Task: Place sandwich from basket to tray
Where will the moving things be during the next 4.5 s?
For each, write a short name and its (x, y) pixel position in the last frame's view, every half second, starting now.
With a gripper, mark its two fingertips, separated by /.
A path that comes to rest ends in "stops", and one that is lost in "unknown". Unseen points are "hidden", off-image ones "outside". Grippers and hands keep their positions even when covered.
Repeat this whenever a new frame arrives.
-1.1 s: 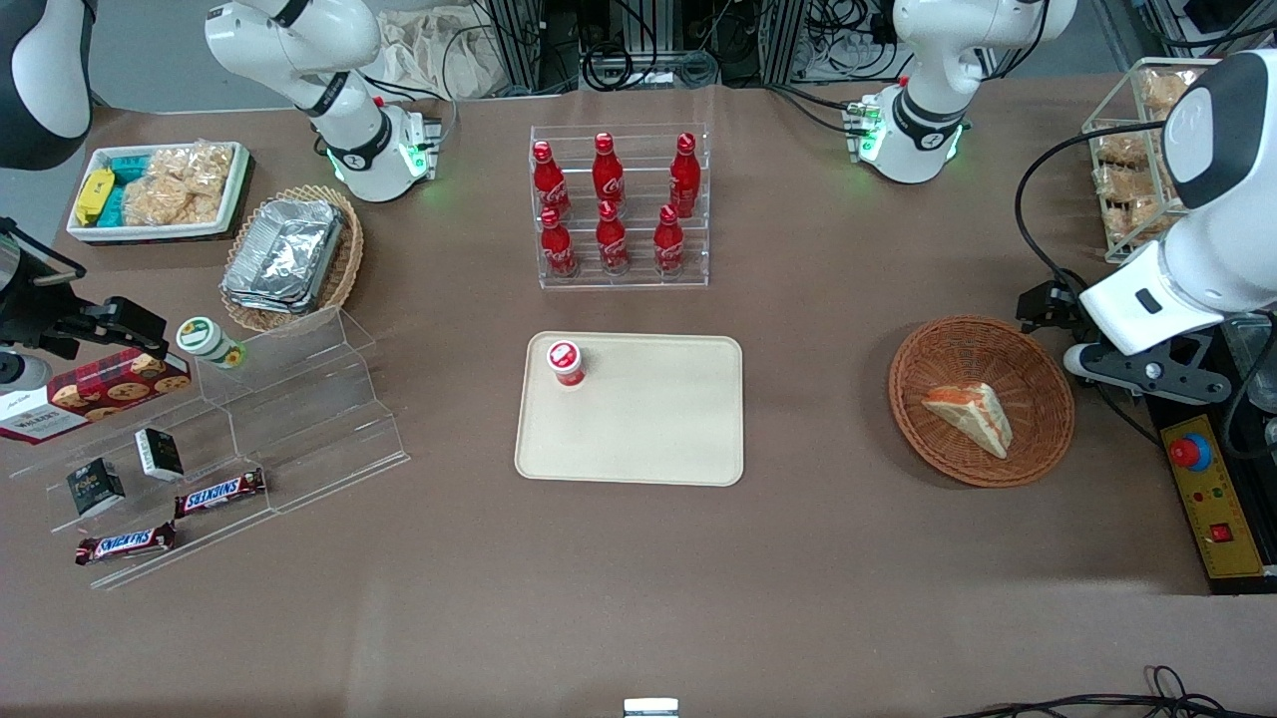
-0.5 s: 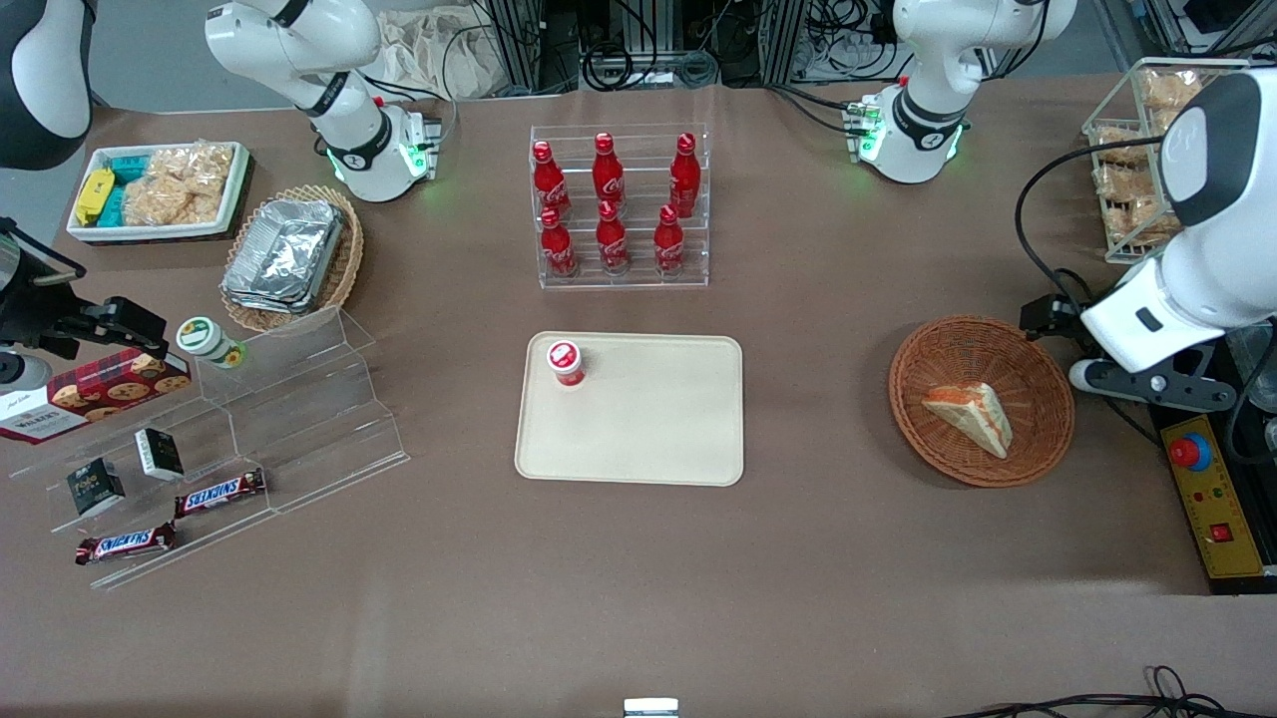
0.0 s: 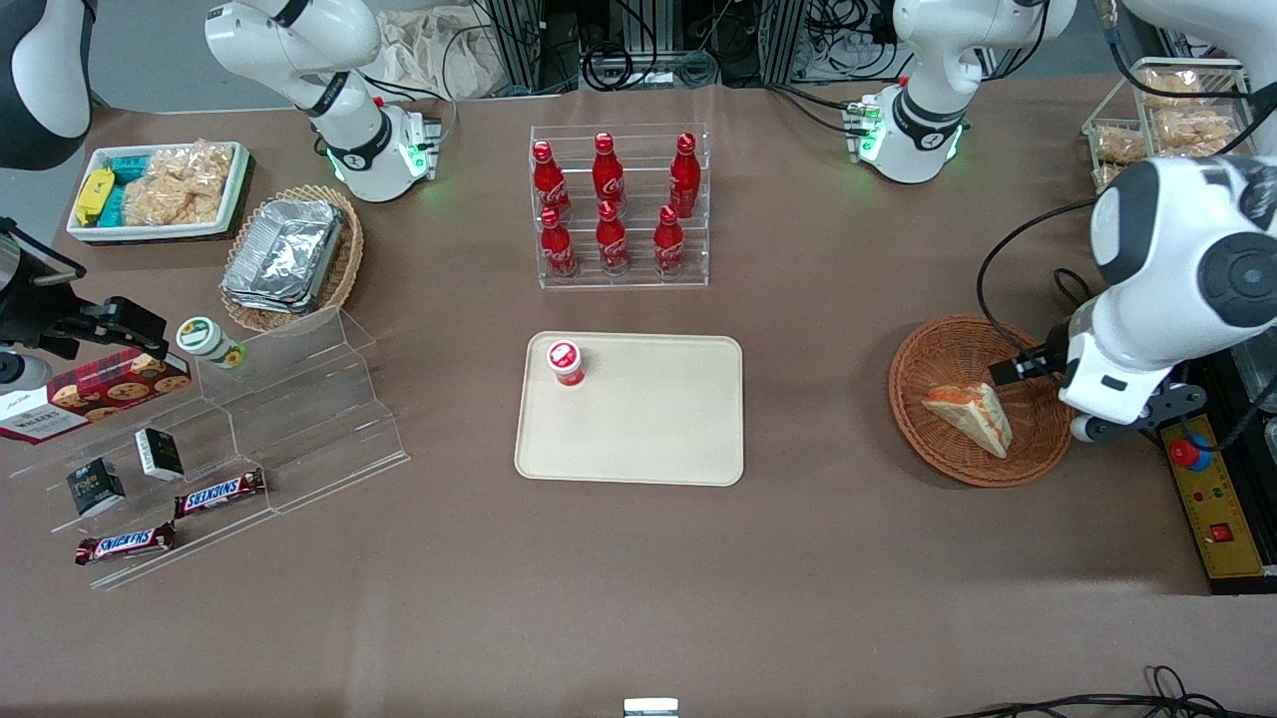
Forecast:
triangular sandwich: (972, 415) (972, 415) (972, 415) (983, 416) (931, 393) (866, 365) hidden (706, 407) stops
gripper: (1005, 384)/(1068, 360) (974, 419)/(1007, 378) (971, 421)/(996, 378) (990, 420)/(999, 403) (984, 391)/(992, 381) (819, 353)/(831, 349) (717, 373)/(728, 371) (705, 393)/(715, 391) (689, 402)/(735, 393) (812, 391)/(878, 376)

